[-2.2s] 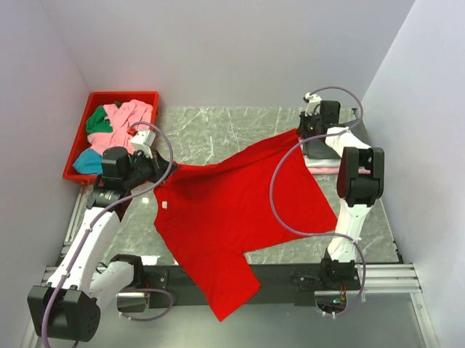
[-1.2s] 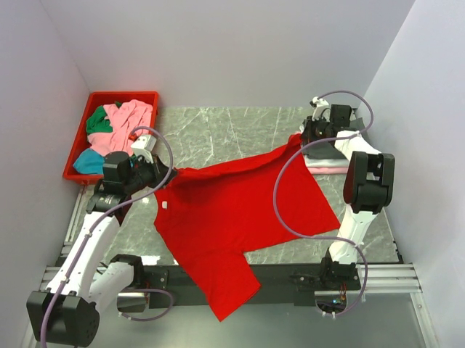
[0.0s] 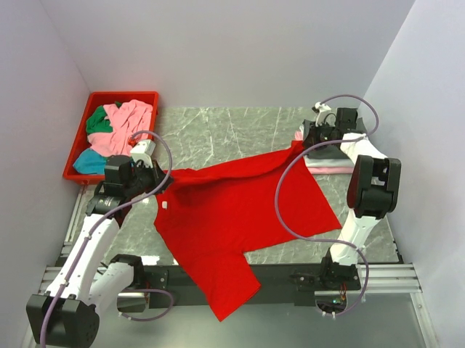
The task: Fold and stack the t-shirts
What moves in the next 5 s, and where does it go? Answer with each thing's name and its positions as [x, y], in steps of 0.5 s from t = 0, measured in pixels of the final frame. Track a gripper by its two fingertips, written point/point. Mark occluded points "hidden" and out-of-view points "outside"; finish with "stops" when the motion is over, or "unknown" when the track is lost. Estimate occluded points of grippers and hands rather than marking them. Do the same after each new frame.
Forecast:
robot's left gripper: [173, 179]/[173, 179] [172, 179]/[172, 179] [172, 180]/[172, 180] [172, 180]/[172, 180] [173, 181]/[173, 181] [174, 182]/[181, 183] [175, 178]/[189, 179] [176, 195]/[187, 194] [181, 197]/[185, 197] [188, 195]/[188, 195] [206, 206]/[207, 206]
robot's right gripper: [303, 144]/[303, 144] [306, 147]/[306, 147] [305, 150]/[305, 150] [311, 153]/[319, 150] [310, 156]/[318, 153] [311, 155]/[318, 152] [310, 157]/[317, 154] [306, 167]/[313, 163] [305, 168]/[312, 164] [305, 170]/[311, 166] [304, 172]/[311, 167]

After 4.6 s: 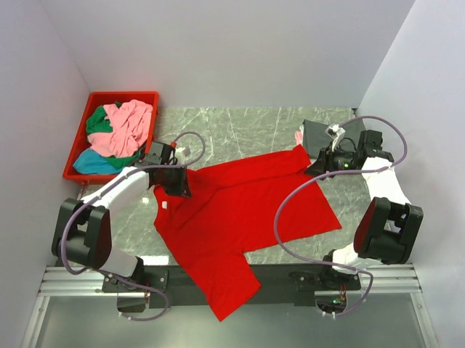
red t-shirt: [240, 216] [240, 216] [240, 216] [240, 216] [240, 216] [240, 216] [240, 216] [239, 216] [234, 213] [228, 208] [227, 208]
robot's left gripper: [192, 196]/[192, 196] [208, 209]/[209, 209] [213, 216]/[221, 218] [219, 223]/[229, 225] [170, 175]/[186, 171] [159, 176]/[173, 171] [158, 175]/[167, 172] [161, 171]/[161, 171] [155, 165]/[155, 165] [153, 158]/[153, 158] [154, 157]/[154, 157]
robot's right gripper: [304, 172]/[311, 167] [304, 172]/[311, 168] [305, 172]/[311, 168] [305, 174]/[312, 170] [309, 178]/[317, 173] [309, 179]/[317, 175] [309, 179]/[318, 175] [309, 181]/[317, 176] [309, 185]/[316, 180] [304, 180]/[311, 176] [299, 168]/[305, 166]

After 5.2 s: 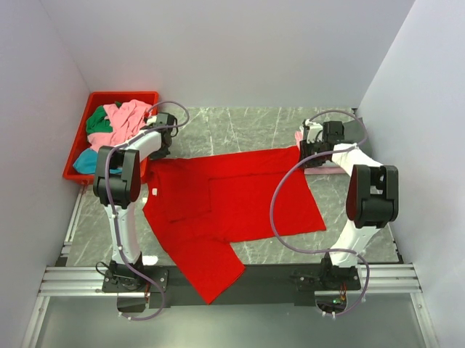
robot's left gripper: [154, 159]/[154, 159] [154, 159]/[154, 159] [154, 159]/[154, 159] [154, 158]/[154, 158] [152, 153]/[161, 151] [144, 131]/[163, 126] [179, 213]/[190, 205] [189, 281]/[207, 274] [207, 305]/[219, 302] [205, 307]/[213, 303] [205, 306]/[211, 304]
robot's right gripper: [298, 166]/[303, 165] [298, 168]/[302, 168] [301, 168]/[301, 168] [303, 167]/[303, 167] [299, 168]/[306, 167] [291, 172]/[297, 165] [280, 226]/[277, 205] [278, 213]/[279, 194] [280, 211]/[282, 193] [281, 213]/[283, 195] [282, 215]/[283, 197]

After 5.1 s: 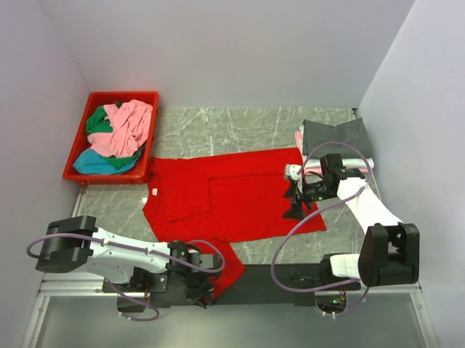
red t-shirt: [227, 208] [228, 208] [228, 206] [229, 204] [229, 202] [229, 201] [229, 198] [230, 194] [229, 191] stops
robot's left gripper: [205, 305]/[210, 303] [205, 300]/[212, 297] [207, 292]/[207, 292] [210, 254]/[210, 254] [207, 248]/[207, 248] [204, 245]/[204, 245] [201, 225]/[201, 225] [196, 204]/[196, 204] [183, 186]/[183, 186] [178, 178]/[178, 178] [173, 173]/[173, 173]
robot's right gripper: [282, 216]/[283, 198] [282, 217]/[283, 199] [285, 217]/[285, 199] [316, 224]/[315, 205] [321, 236]/[318, 222] [323, 225]/[322, 225] [319, 214]/[319, 214] [317, 202]/[317, 202] [317, 201]/[317, 201] [317, 201]/[317, 201] [317, 196]/[317, 196]

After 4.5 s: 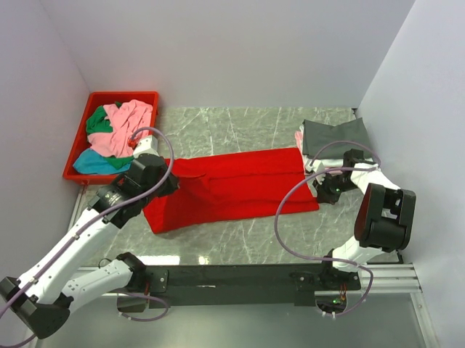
robot's left gripper: [178, 179]/[178, 179] [174, 173]/[174, 173] [175, 168]/[175, 168] [187, 157]/[187, 157] [186, 154]/[186, 154] [181, 149]/[181, 149] [179, 146]/[179, 146] [177, 153]/[177, 153] [175, 156]/[175, 156] [170, 159]/[170, 159] [166, 161]/[166, 161]
robot's right gripper: [317, 201]/[317, 201] [317, 197]/[317, 197] [317, 196]/[317, 196] [317, 196]/[317, 196] [317, 195]/[317, 195] [317, 196]/[317, 196] [314, 189]/[314, 189] [311, 187]/[311, 187] [307, 182]/[307, 182] stops

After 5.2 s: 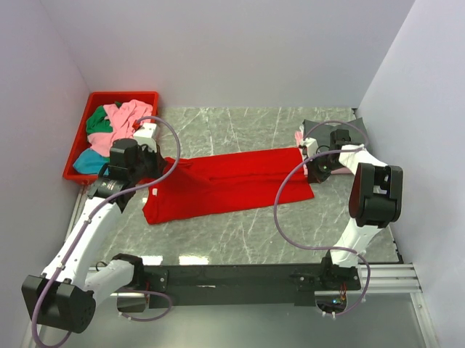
robot's left gripper: [166, 162]/[166, 162] [166, 162]/[166, 162] [166, 170]/[166, 170] [168, 178]/[168, 178] [168, 178]/[168, 178] [172, 174]/[172, 174] [175, 168]/[175, 168] [173, 164]/[173, 164] [173, 163]/[173, 163] [173, 162]/[173, 162] [177, 154]/[177, 154]
robot's right gripper: [308, 182]/[308, 182] [308, 182]/[308, 182] [313, 187]/[313, 187] [317, 199]/[317, 199] [320, 201]/[320, 201] [317, 196]/[317, 196] [316, 191]/[316, 191] [313, 187]/[313, 187] [309, 187]/[314, 183] [307, 175]/[313, 170] [303, 182]/[308, 177]

